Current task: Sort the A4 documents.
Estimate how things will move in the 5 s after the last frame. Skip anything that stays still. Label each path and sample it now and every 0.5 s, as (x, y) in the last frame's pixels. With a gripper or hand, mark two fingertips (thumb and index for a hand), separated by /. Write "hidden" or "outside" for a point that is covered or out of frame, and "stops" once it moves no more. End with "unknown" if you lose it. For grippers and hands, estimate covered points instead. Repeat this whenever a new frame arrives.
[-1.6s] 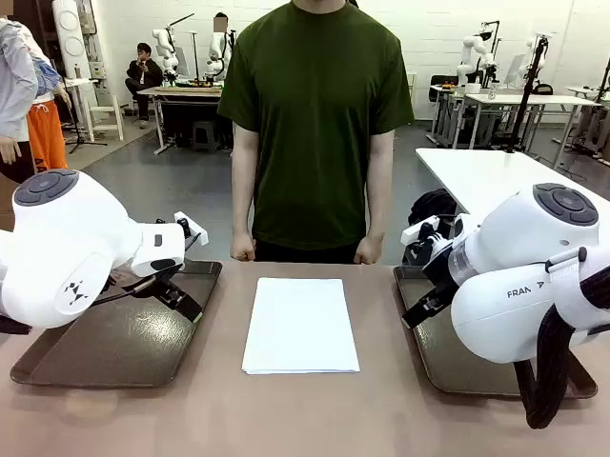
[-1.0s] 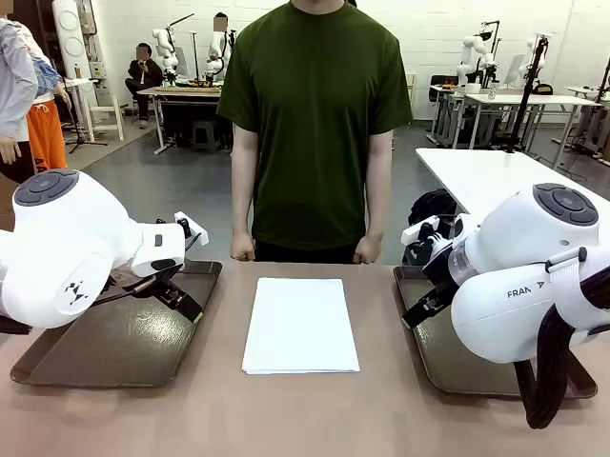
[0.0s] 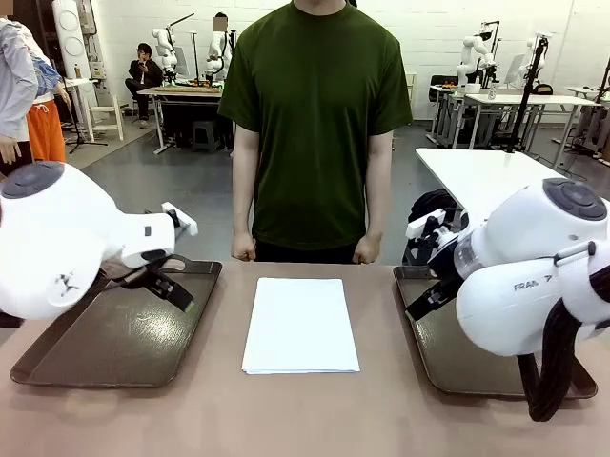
white A4 sheet: (300, 324) (300, 324) (300, 324) (300, 324) (300, 324) (289, 322) (283, 288) (287, 234) (293, 235) (275, 235) (281, 232)
hand on the left: (254, 258)/(247, 259) (254, 257)/(247, 258) (254, 255)/(248, 258) (252, 247)/(245, 251) (268, 263)/(246, 271) (266, 280)/(243, 285) (259, 256)/(245, 260) (264, 214)/(253, 221) (255, 216)/(245, 218) (251, 212)/(239, 215) (259, 208)/(247, 211)
hand on the right: (355, 260)/(361, 262) (355, 260)/(362, 262) (355, 260)/(362, 262) (355, 258)/(361, 259) (351, 245)/(359, 245) (345, 239)/(353, 238) (337, 233)/(345, 234) (328, 220)/(338, 225) (399, 251)/(427, 270) (425, 261)/(450, 279) (430, 263)/(455, 281)
robot's left gripper: (191, 312)/(160, 291) (171, 251)/(139, 237) (132, 240)/(110, 227) (109, 237)/(88, 225) stops
robot's right gripper: (443, 295)/(411, 316) (474, 258)/(444, 274) (521, 231)/(497, 244) (525, 236)/(504, 249) (522, 245)/(501, 256) stops

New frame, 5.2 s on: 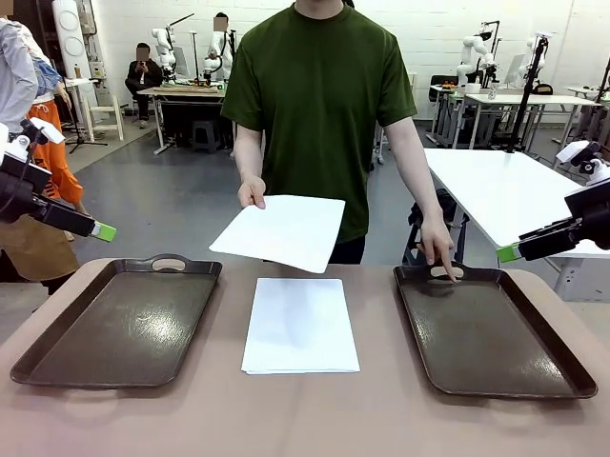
hand on the right: (430, 262)/(456, 281) (432, 260)/(458, 278) (428, 258)/(454, 275) (430, 251)/(458, 267) (435, 243)/(464, 259) (438, 246)/(467, 266) (440, 248)/(468, 268) (439, 248)/(466, 270) (436, 250)/(461, 272) stops
robot's right gripper: (523, 242)/(501, 254) (523, 242)/(501, 254) (523, 242)/(501, 254) (523, 242)/(501, 254) (523, 242)/(501, 254) (522, 242)/(500, 254) (440, 247)/(422, 238) (384, 257)/(366, 237) (341, 263)/(330, 239) (330, 240)/(320, 214) (325, 247)/(317, 223)

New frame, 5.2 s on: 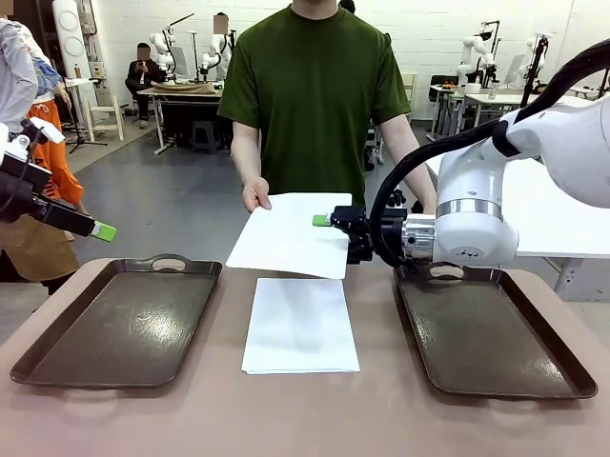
white A4 sheet: (295, 234) (295, 233) (296, 237) (302, 242) (317, 248) (314, 248) (317, 249) (343, 251) (412, 259) (435, 281) (433, 303)
hand on the left: (270, 208)/(256, 212) (269, 207)/(256, 211) (267, 206)/(256, 213) (266, 215)/(257, 225) (265, 258)/(258, 260) (257, 257)/(252, 259) (263, 259)/(257, 260) stops
hand on the right: (435, 250)/(458, 271) (436, 251)/(461, 274) (437, 251)/(462, 272) (437, 250)/(463, 271) (437, 250)/(464, 272) (437, 250)/(466, 273) (438, 250)/(464, 272) (439, 249)/(464, 271) (439, 248)/(466, 268) (441, 245)/(467, 263) (441, 243)/(468, 260)
robot's right gripper: (320, 243)/(314, 223) (321, 236)/(319, 228) (319, 235)/(319, 233) (318, 237)/(318, 236) (318, 237)/(318, 236) (319, 237)/(318, 236) (319, 237)/(319, 236) (354, 238)/(354, 237) (416, 244)/(416, 244) (436, 263)/(436, 263) (439, 288)/(439, 288)

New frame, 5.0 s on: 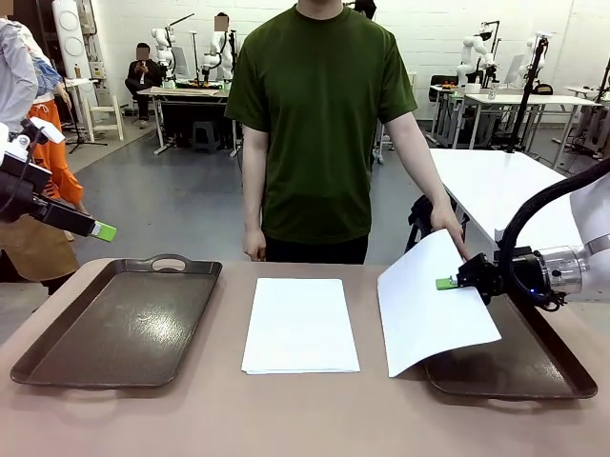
white A4 sheet: (433, 303) (454, 314) (467, 317) (476, 318) (478, 321) (479, 325) (479, 328) stops
hand on the right: (441, 243)/(468, 260) (441, 243)/(467, 259) (439, 242)/(466, 257) (438, 242)/(467, 258) (438, 243)/(469, 260) (424, 246)/(452, 262) (389, 250)/(405, 259) (362, 254)/(368, 257) (364, 253)/(370, 256) stops
robot's right gripper: (439, 288)/(439, 288) (466, 309)/(465, 309) (477, 308)/(477, 307) (486, 311)/(486, 311) (495, 312)/(485, 303) (513, 321)/(488, 307) (525, 317)/(497, 306) (525, 310)/(497, 298) (526, 311)/(498, 299) (526, 311)/(498, 299) (554, 264)/(527, 258)

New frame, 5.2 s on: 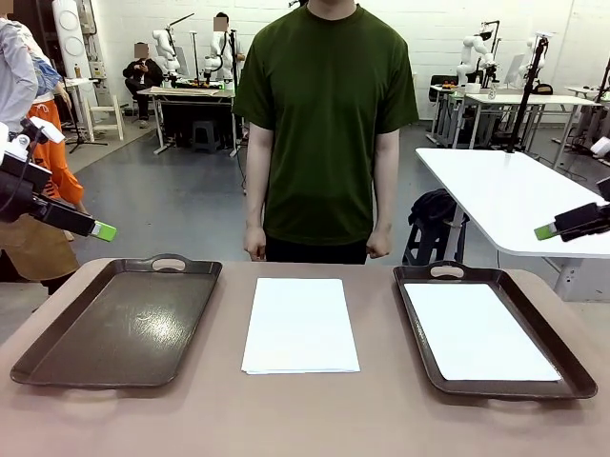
white A4 sheet: (300, 325) (300, 325) (300, 325) (300, 325) (296, 322) (298, 281) (307, 215) (298, 191) (302, 176) (302, 172) (309, 185)
hand on the left: (263, 256)/(256, 259) (264, 256)/(257, 260) (264, 257)/(257, 260) (268, 267)/(250, 276) (273, 282)/(249, 289) (271, 257)/(260, 263) (268, 207)/(274, 216) (259, 187)/(275, 198) (257, 178)/(284, 192) (257, 175)/(285, 191) (212, 230)/(202, 246)
hand on the right: (368, 252)/(374, 256) (368, 252)/(374, 256) (367, 253)/(373, 258) (357, 244)/(363, 249) (341, 240)/(347, 247) (331, 232)/(338, 239) (326, 215)/(335, 221) (334, 184)/(317, 202) (348, 179)/(324, 193) stops
robot's right gripper: (559, 236)/(537, 234) (537, 210)/(531, 219) (528, 216)/(523, 225) stops

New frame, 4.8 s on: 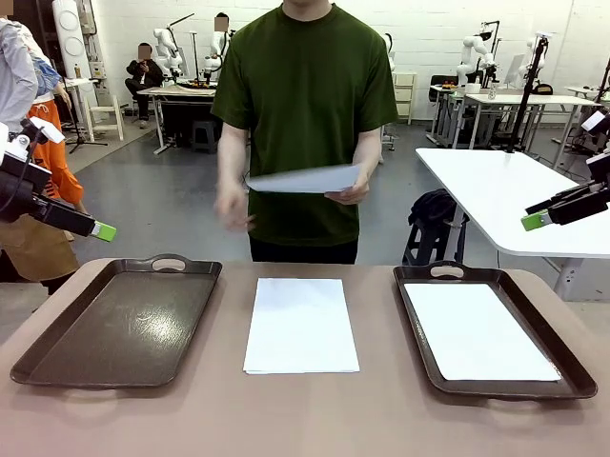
white A4 sheet: (307, 180) (312, 191) (301, 201) (303, 207) (303, 211) (298, 211) (294, 210) stops
hand on the left: (244, 219)/(240, 230) (163, 246)/(146, 269) (170, 242)/(152, 265) (173, 240)/(155, 263) (176, 238)/(157, 261) stops
hand on the right: (351, 180)/(326, 195) (343, 179)/(325, 199) (343, 198)/(330, 207) (342, 203)/(342, 210) (339, 207)/(351, 212) (335, 207)/(347, 211) stops
robot's left gripper: (111, 236)/(88, 224) (111, 236)/(88, 224) (111, 236)/(88, 224) (123, 228)/(102, 220) (181, 190)/(165, 207) (226, 195)/(213, 222) (253, 186)/(244, 216) (270, 196)/(261, 226) (268, 192)/(259, 225) (271, 193)/(266, 221) (273, 203)/(272, 212)

